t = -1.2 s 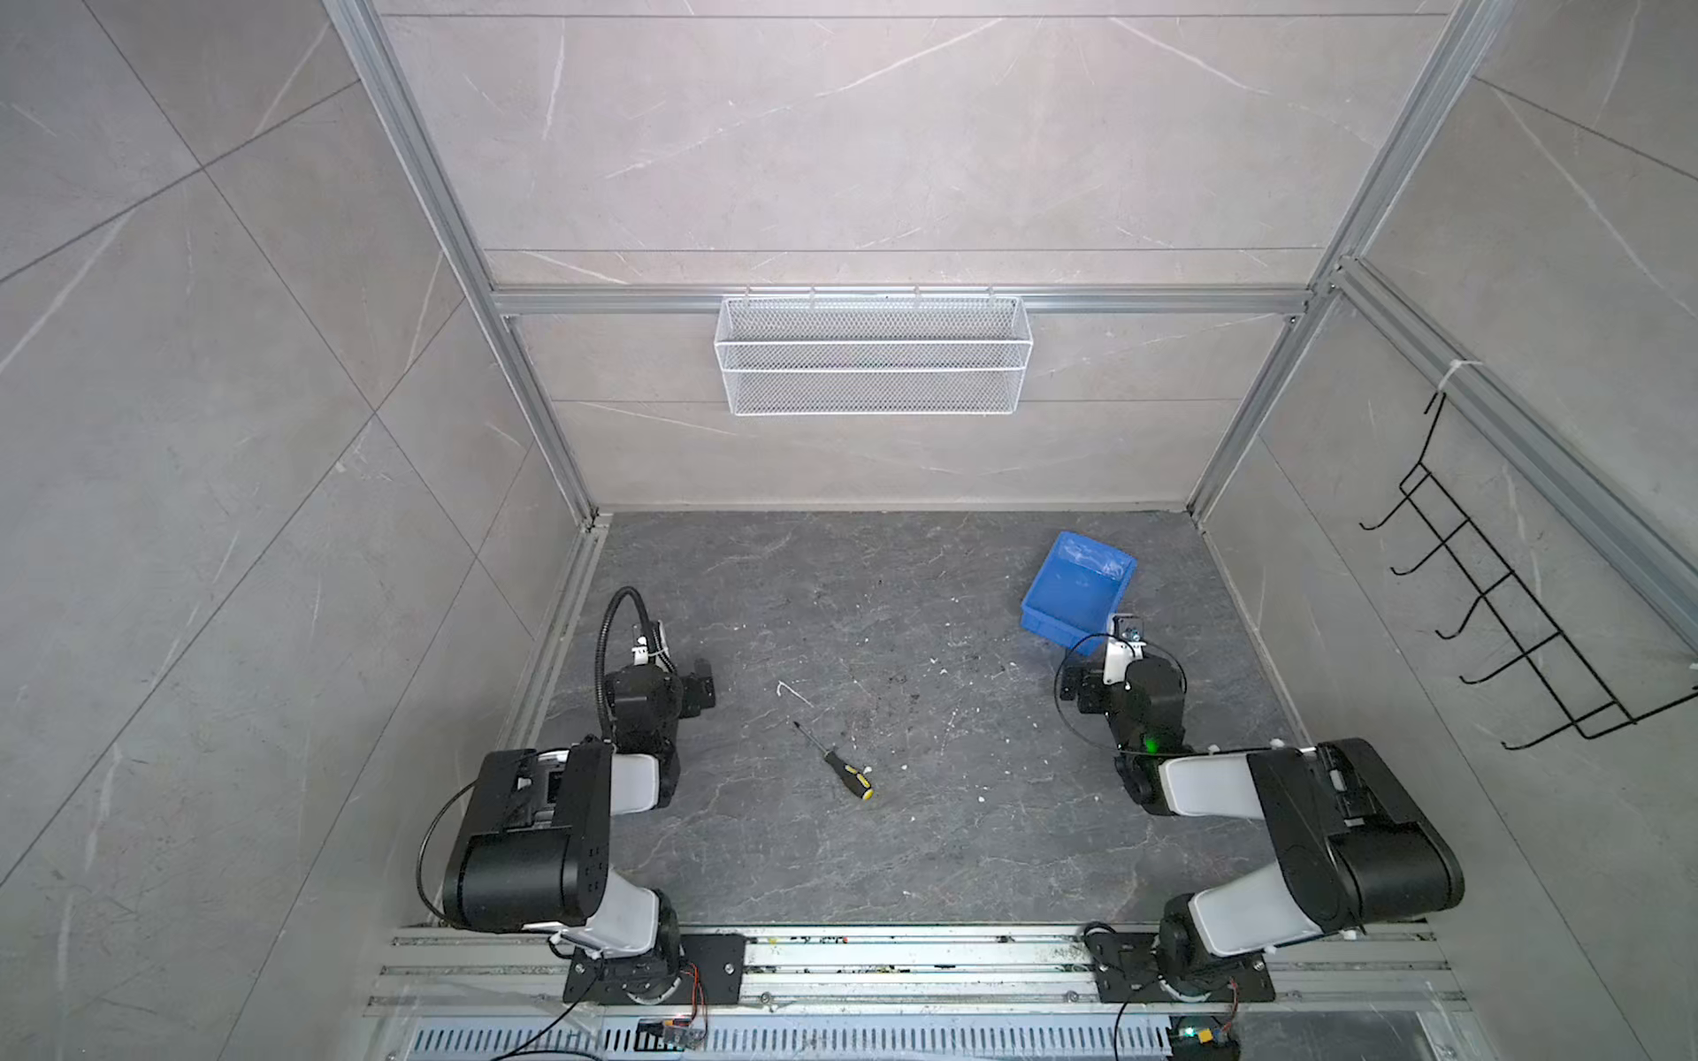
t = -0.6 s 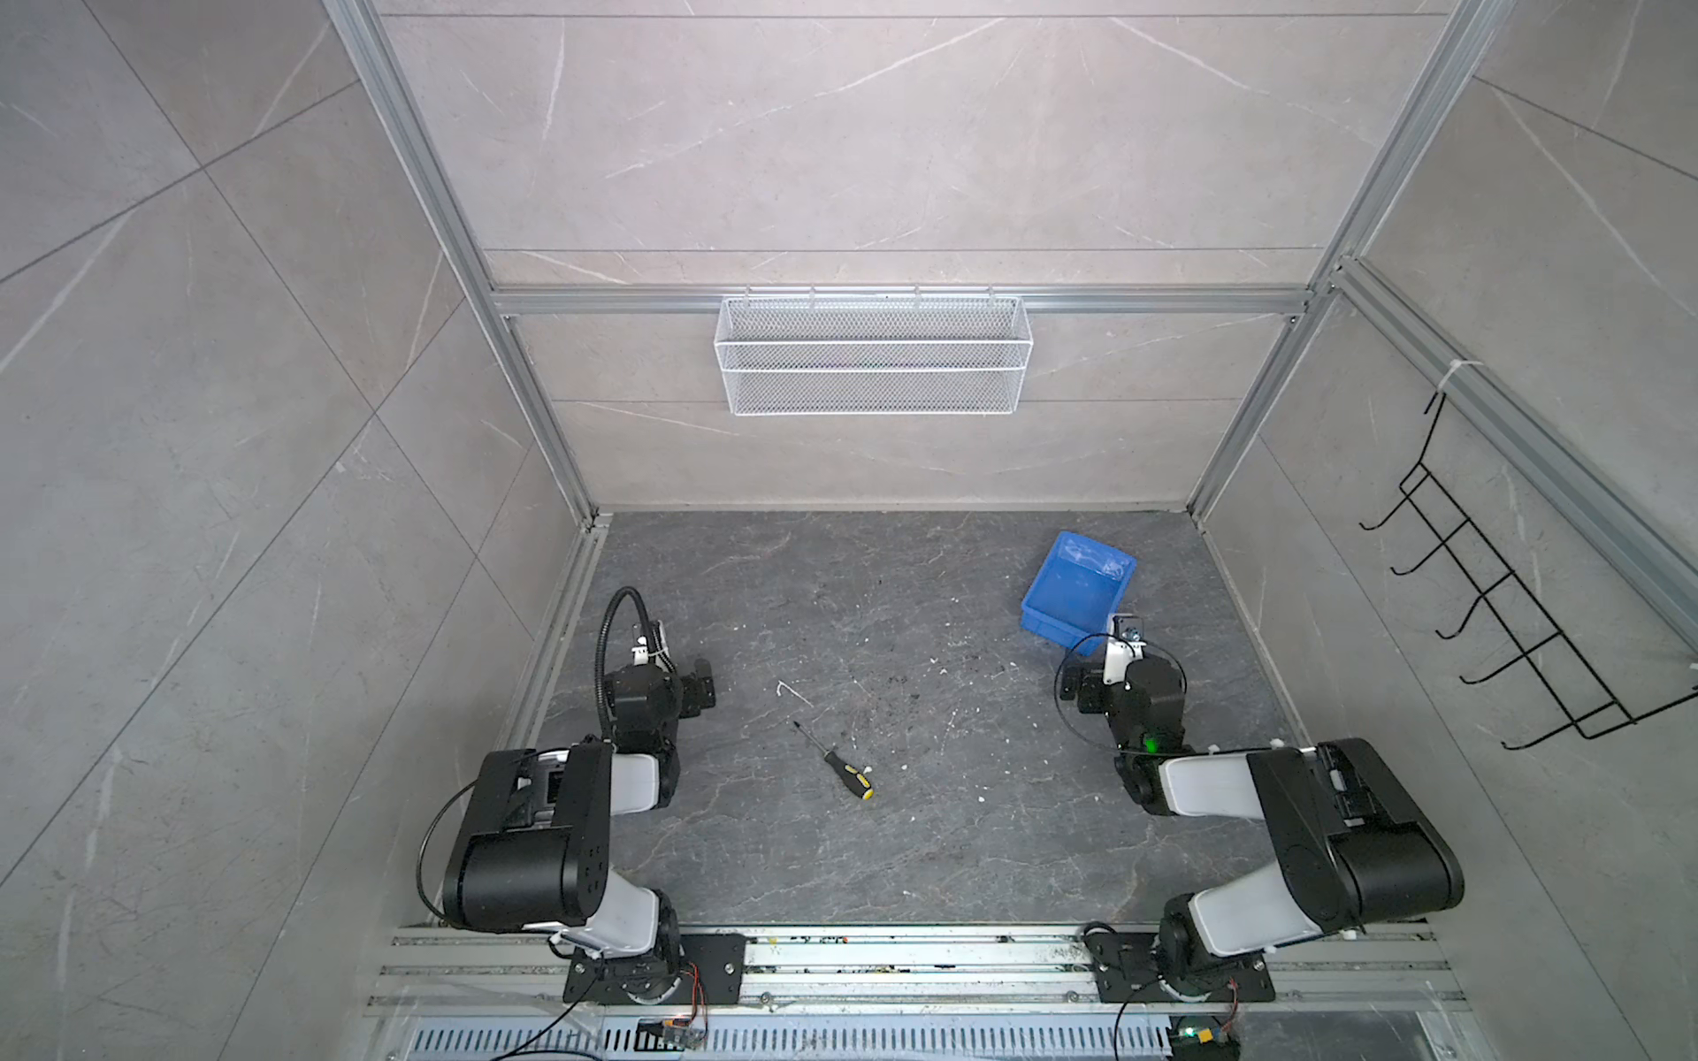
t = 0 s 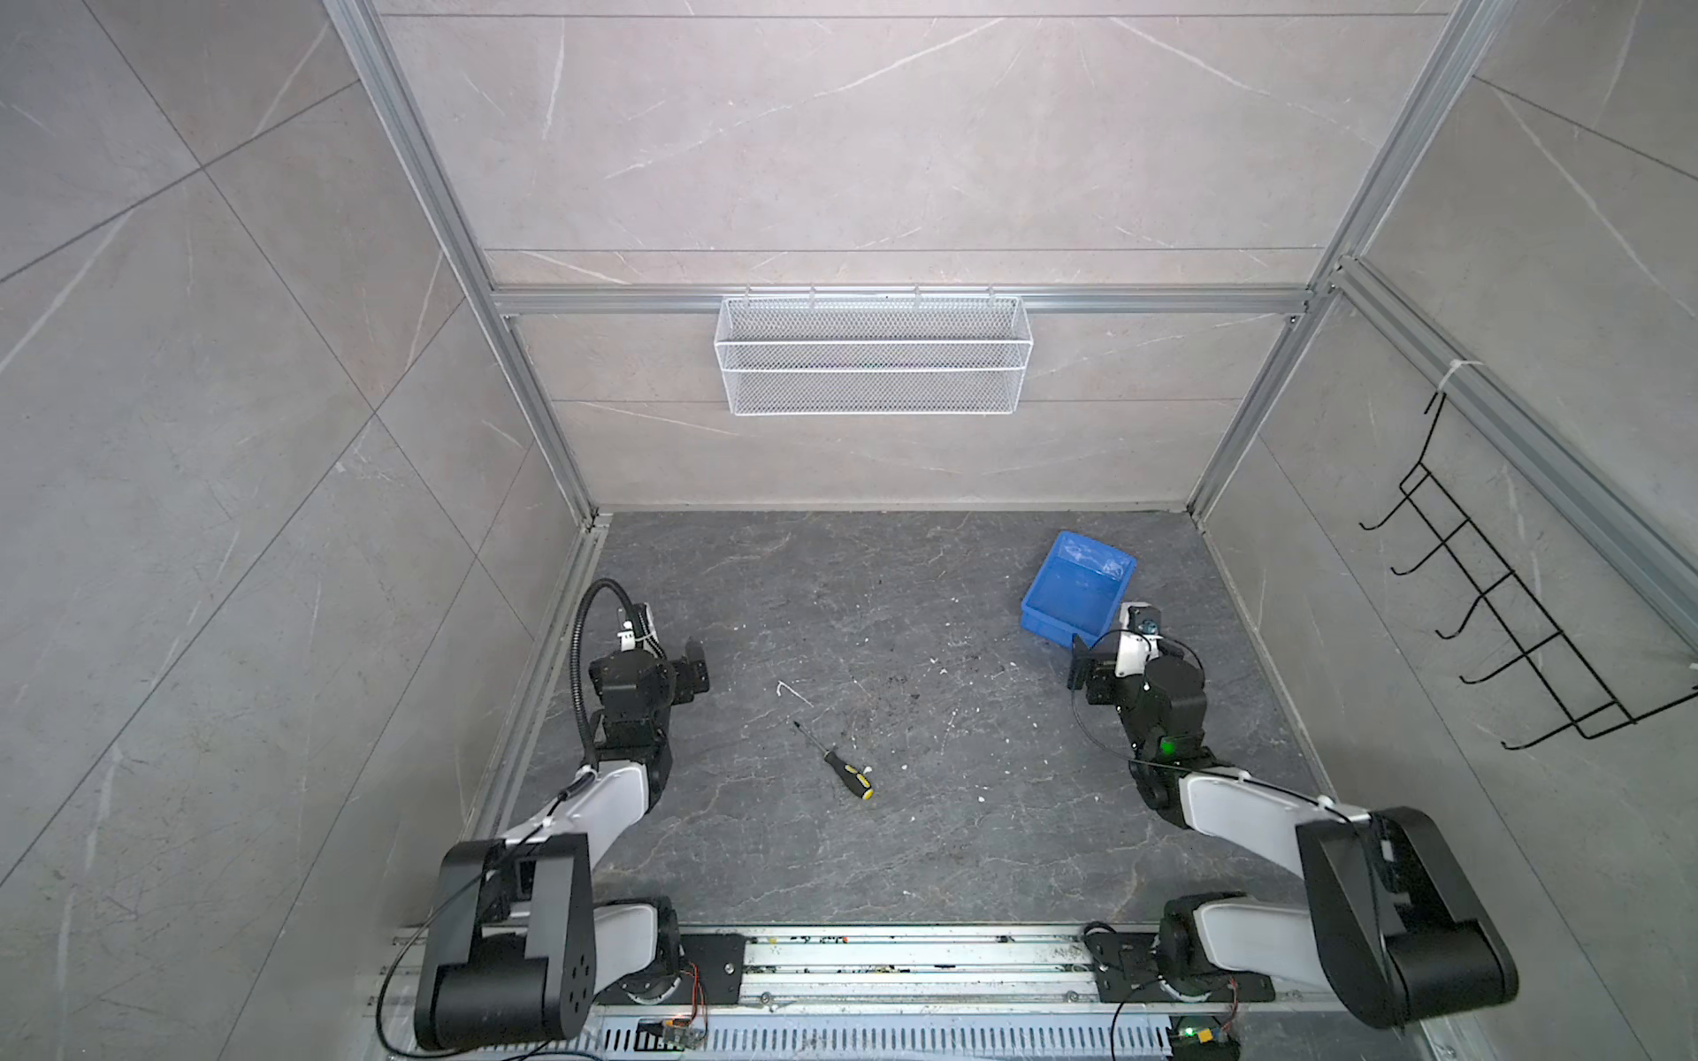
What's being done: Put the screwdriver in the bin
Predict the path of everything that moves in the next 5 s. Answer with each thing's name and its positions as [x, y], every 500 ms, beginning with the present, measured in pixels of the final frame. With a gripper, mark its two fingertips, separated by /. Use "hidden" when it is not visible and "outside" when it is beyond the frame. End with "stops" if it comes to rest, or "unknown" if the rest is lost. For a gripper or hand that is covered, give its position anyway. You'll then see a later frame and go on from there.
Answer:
black and yellow screwdriver: [841, 767] [841, 767] [841, 767] [841, 767] [841, 767] [841, 765] [850, 751] [893, 704] [961, 642] [1022, 610] hidden
left gripper: [602, 653]/[695, 639] [653, 666]/[737, 677] [717, 691]/[790, 731] [726, 724]/[788, 779] [726, 738]/[785, 793] [727, 740]/[785, 794] [731, 736]/[790, 790] [761, 715]/[820, 769] [816, 685]/[873, 735] [885, 663]/[936, 710] [939, 641]/[987, 686]
right gripper: [1074, 639]/[1167, 647] [1010, 678]/[1090, 662] [911, 734]/[973, 690] [826, 773]/[881, 735] [833, 789]/[871, 758] [846, 789]/[867, 771] [862, 781]/[875, 770] [901, 739]/[915, 731] [960, 679]/[976, 674] [1019, 640]/[1034, 637] [1059, 606]/[1070, 599]

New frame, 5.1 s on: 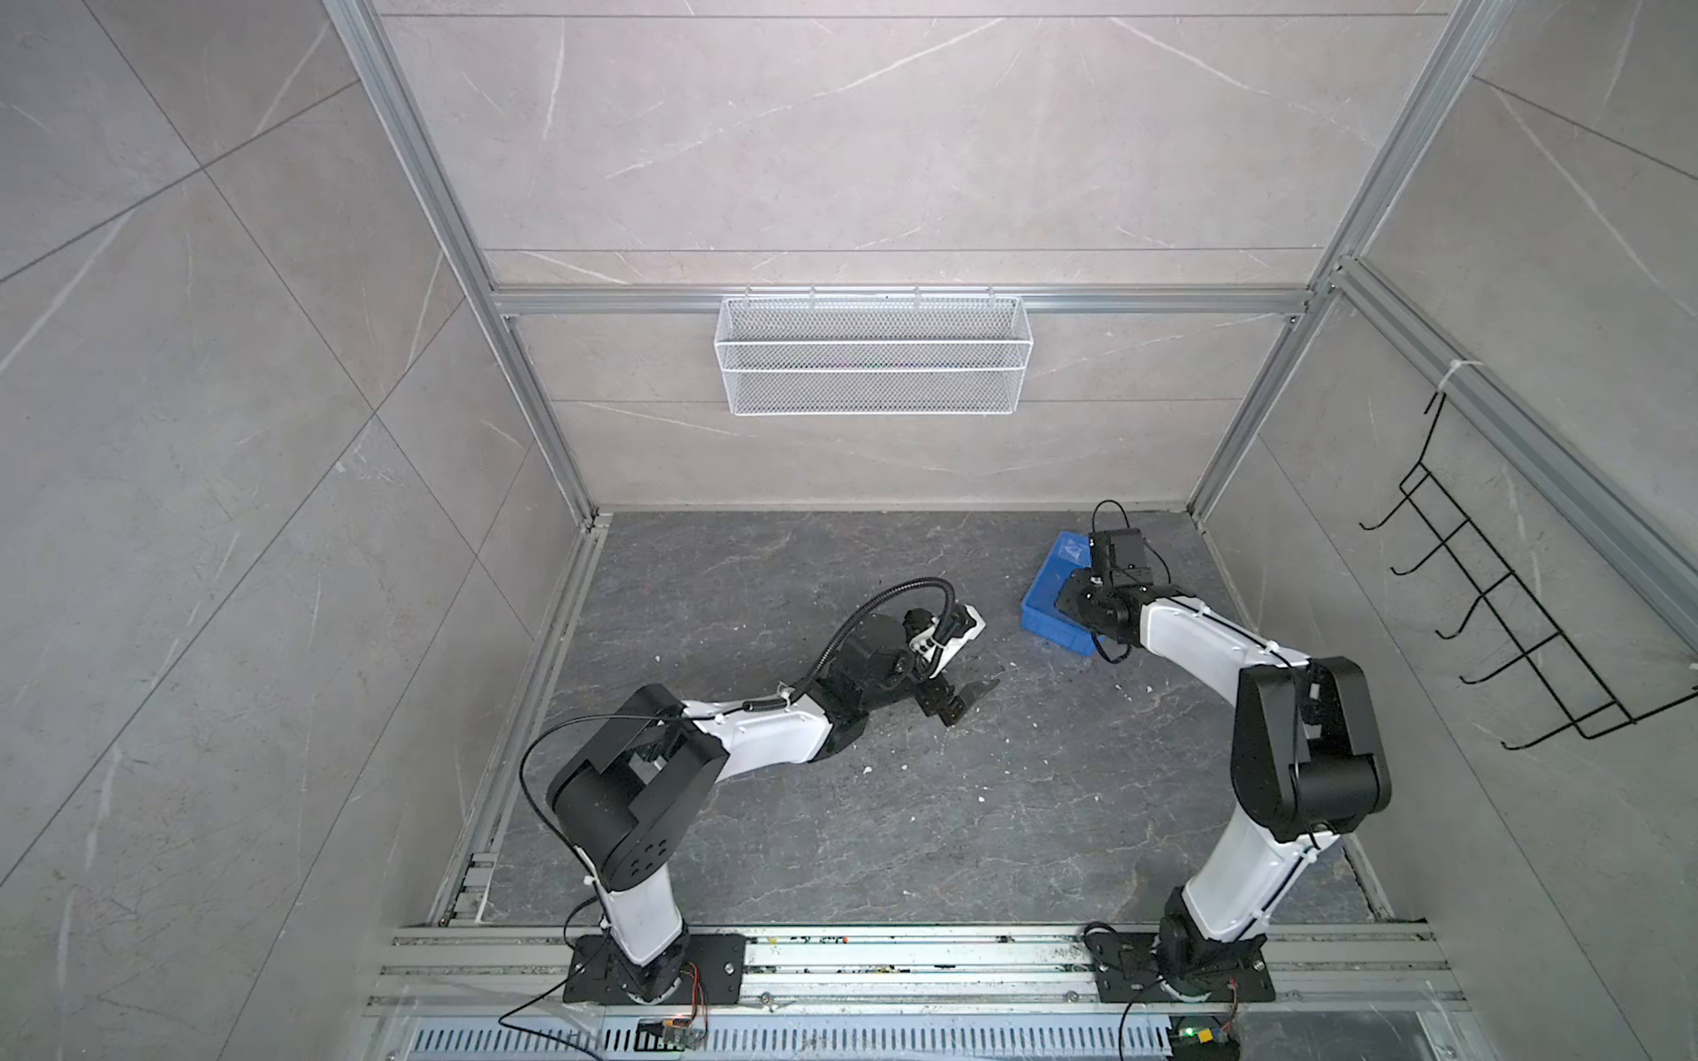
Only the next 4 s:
left gripper: [950, 637]/[998, 682] [955, 624]/[1006, 667] [955, 623]/[1006, 666] [934, 627]/[988, 668] [860, 631]/[924, 666] [725, 645]/[801, 662] [640, 675]/[724, 675] [615, 676]/[705, 669] [613, 674]/[703, 666]
right gripper: [1067, 599]/[1077, 592] [1055, 597]/[1065, 598] [1047, 598]/[1063, 598] [1054, 582]/[1080, 588] [1068, 581]/[1118, 592] [1075, 631]/[1157, 631] [1067, 659]/[1155, 663] stops

